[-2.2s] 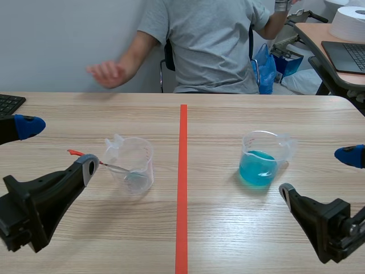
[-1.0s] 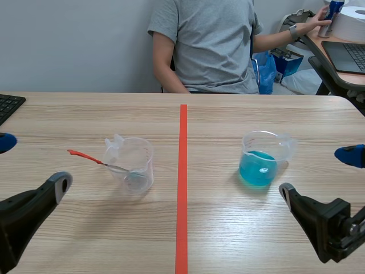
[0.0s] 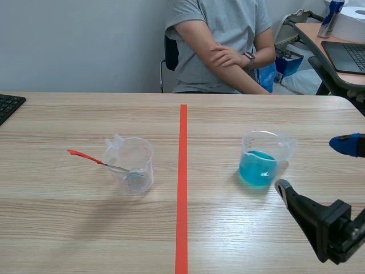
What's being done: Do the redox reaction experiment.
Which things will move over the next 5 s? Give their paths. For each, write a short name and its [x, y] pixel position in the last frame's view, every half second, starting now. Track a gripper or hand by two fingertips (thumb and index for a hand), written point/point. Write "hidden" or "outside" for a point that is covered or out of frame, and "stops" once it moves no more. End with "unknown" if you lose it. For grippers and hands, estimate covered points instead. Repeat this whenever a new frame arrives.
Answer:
metal strip with red wire handle: [115, 167] [115, 167] [115, 167] [115, 167] hidden hidden hidden hidden [128, 142] [144, 112] [181, 83]
human hand on the right: [219, 45]/[210, 49] [236, 55]/[232, 61] [252, 65]/[253, 73] [269, 76]/[274, 85] [261, 86]/[263, 93] [255, 91]/[256, 97] [253, 89]/[254, 96] [251, 87]/[253, 95] [250, 86]/[252, 95] outside [249, 86]/[251, 94]
robot's right gripper: [282, 182]/[332, 144] [240, 187]/[284, 136] [173, 194]/[212, 127] [118, 188]/[156, 121] [69, 195]/[105, 132] [64, 177]/[94, 130] [75, 156]/[84, 143] [85, 132]/[86, 130] [106, 101]/[107, 100] [119, 63]/[121, 62] [148, 12]/[150, 11]

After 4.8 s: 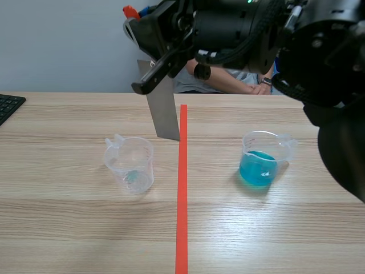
metal strip with red wire handle: [156, 88] [218, 76] [269, 71] [294, 75] [304, 76] [302, 73] [296, 79] [294, 81] stops
robot's left gripper: outside outside outside outside outside outside outside outside outside outside [28, 178]/[28, 178]
robot's right gripper: [129, 23]/[130, 22] [199, 4]/[201, 3] outside [300, 2]/[301, 1] [317, 11]/[318, 10] outside [301, 16]/[302, 15] stops

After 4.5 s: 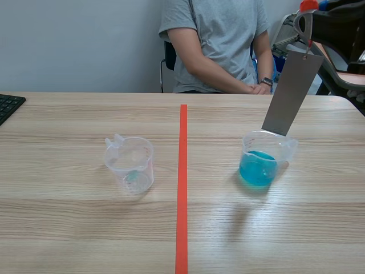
robot's left gripper: outside [28, 178]/[28, 178] [108, 142]/[108, 142] [180, 140]/[180, 140] [229, 131]/[229, 131] [244, 124]/[244, 124] [257, 125]/[257, 125] [253, 121]/[253, 121] [254, 122]/[254, 122] stops

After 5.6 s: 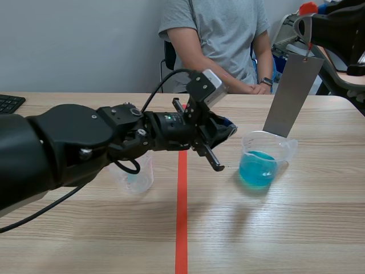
metal strip with red wire handle: [295, 84] [295, 84] [295, 84] [295, 84] [292, 88] [288, 94] [281, 106] [271, 130] [268, 141] stops
robot's left gripper: [234, 126]/[234, 126] [162, 131]/[162, 131] [34, 165]/[34, 165] outside outside outside outside outside outside outside outside
robot's right gripper: [300, 21]/[301, 20] [300, 21]/[301, 20] [300, 21]/[301, 20] [300, 21]/[301, 20] [300, 22]/[301, 21] [290, 35]/[291, 34] [280, 52]/[281, 51] [271, 86]/[272, 85] [265, 96]/[266, 95] stops

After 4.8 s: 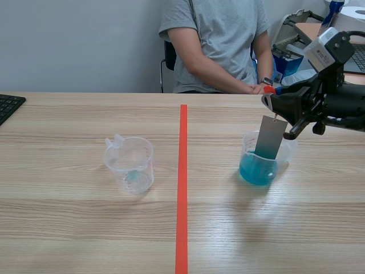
metal strip with red wire handle: [268, 142] [268, 142] [269, 131] [272, 117] [277, 98] [282, 80] [284, 73] stops
robot's left gripper: outside outside outside outside outside outside outside outside outside [40, 155]/[40, 155] [143, 131]/[143, 131]
robot's right gripper: [265, 97]/[266, 96] [265, 97]/[266, 96] [265, 96]/[265, 95] [271, 60]/[272, 59] [280, 17]/[281, 16] outside stops

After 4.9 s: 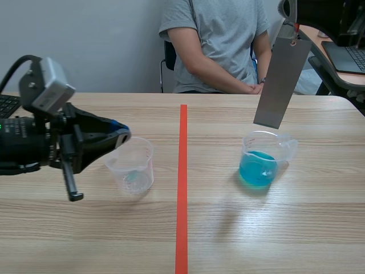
robot's left gripper: [123, 132]/[123, 132] [183, 132]/[183, 132] [225, 122]/[225, 122] [241, 121]/[241, 121] [241, 120]/[241, 120] [243, 121]/[243, 121] [243, 121]/[243, 121] [240, 122]/[240, 122] [180, 110]/[180, 110] [71, 139]/[71, 139] outside

